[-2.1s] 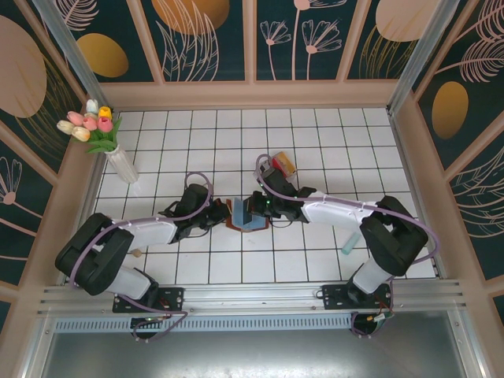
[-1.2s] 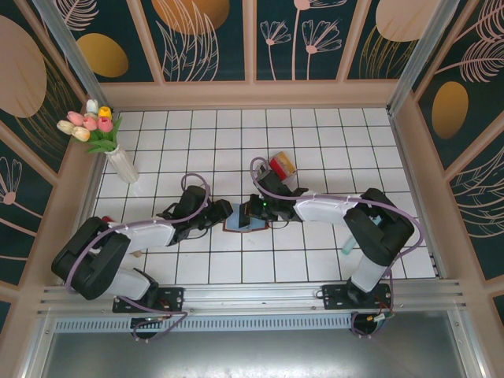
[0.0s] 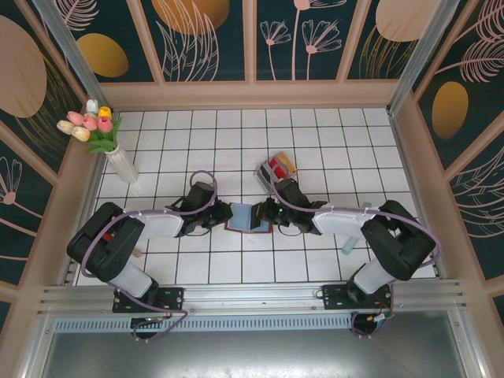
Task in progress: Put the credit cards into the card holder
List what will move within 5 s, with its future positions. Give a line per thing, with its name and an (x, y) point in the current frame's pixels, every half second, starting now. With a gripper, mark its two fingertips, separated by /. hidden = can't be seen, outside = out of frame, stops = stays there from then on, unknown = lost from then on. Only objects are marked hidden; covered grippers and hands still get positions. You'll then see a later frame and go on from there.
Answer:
black credit card: (256, 216) (255, 212) (252, 217) (252, 216) (253, 216) (252, 216) (250, 217) (249, 218) (242, 216) stops
robot's right gripper: (260, 212)/(260, 212) (260, 208)/(260, 209) (258, 214)/(258, 214) (261, 213)/(261, 213) (261, 212)/(261, 212) (256, 213)/(257, 213) (255, 214)/(255, 214) (254, 216)/(255, 216) (247, 214)/(248, 214) (250, 216)/(253, 218) (248, 217)/(253, 219)

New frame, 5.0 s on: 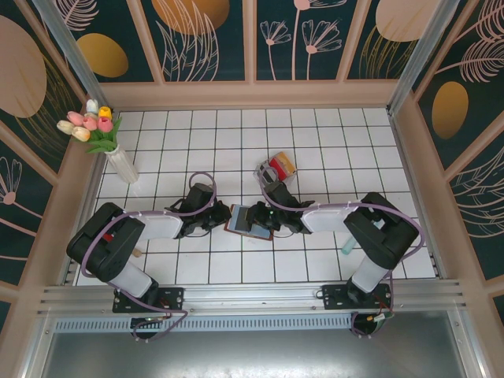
robot's left gripper: (228, 215)/(230, 214) (228, 215)/(230, 215) (228, 215)/(229, 214) (228, 215)/(229, 214) (228, 215)/(229, 215) (228, 215)/(229, 215) (227, 216)/(229, 215) (227, 216)/(229, 215) (219, 215)/(229, 210) (229, 188)/(242, 182) (244, 178)/(257, 171)
robot's right gripper: (248, 217)/(253, 219) (245, 217)/(248, 219) (247, 216)/(252, 218) (245, 216)/(248, 217) (248, 215)/(253, 216) (243, 216)/(247, 217) (248, 211)/(253, 212) (244, 215)/(247, 216) (264, 180)/(274, 182) (280, 161)/(290, 159) (278, 164)/(287, 162)

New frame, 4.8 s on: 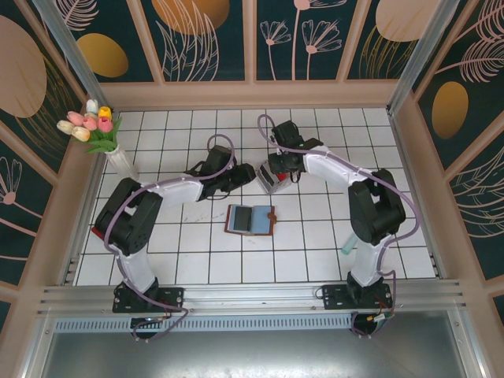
robot's left gripper: (240, 181)/(252, 174) (249, 178)/(261, 170) (251, 181)/(261, 174) (251, 181)/(260, 175) (252, 181)/(260, 175) (252, 181)/(260, 175) (253, 180)/(264, 173) (256, 177)/(263, 173) stops

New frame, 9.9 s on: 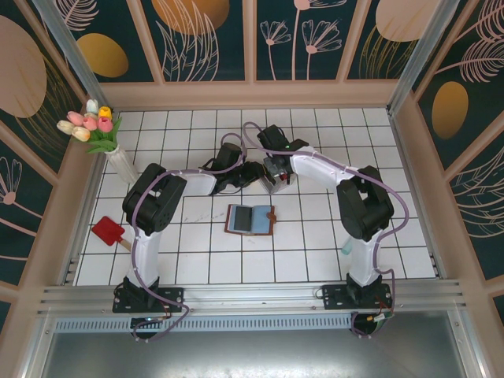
red card with black stripe: (277, 169) (276, 169) (276, 168) (275, 164) (277, 155) (266, 156) (275, 154) (269, 156) stops
robot's left gripper: (257, 177)/(263, 173) (257, 177)/(263, 173) (256, 176)/(262, 173) (251, 175)/(259, 171) (243, 170)/(252, 163) (252, 159)/(255, 152) (253, 156)/(255, 151) (257, 152)/(258, 147) stops
robot's right gripper: (282, 164)/(283, 163) (276, 163)/(277, 163) (276, 162)/(277, 162) (279, 155)/(279, 155) (280, 153)/(280, 153) (275, 155)/(275, 155) (283, 153)/(283, 153) (278, 154)/(278, 155) stops

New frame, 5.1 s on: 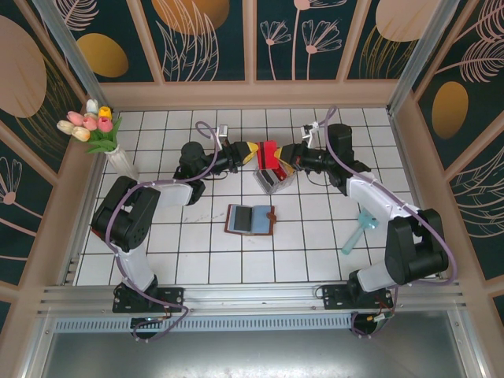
red card with black stripe: (267, 155) (272, 157) (280, 155) (275, 157) (277, 166) hidden hidden hidden (278, 170) stops
red card with gold lettering: hidden (265, 158) (258, 160) (249, 166) (247, 166) (248, 167) (249, 167) (251, 169) (254, 170) stops
robot's left gripper: (257, 148)/(257, 148) (255, 150)/(255, 150) (247, 153)/(247, 152) (239, 158)/(239, 158) (238, 159)/(238, 159) (238, 160)/(238, 159) (238, 161)/(239, 160) (239, 161)/(239, 161) (244, 164)/(244, 163) stops
robot's right gripper: (276, 154)/(276, 155) (280, 156)/(280, 156) (292, 151)/(292, 151) (279, 156)/(279, 156) (279, 161)/(279, 161) (278, 167)/(278, 167) (272, 173)/(277, 171) (272, 162)/(281, 160) (262, 159)/(271, 161) (258, 166)/(260, 167) (259, 166)/(259, 166)

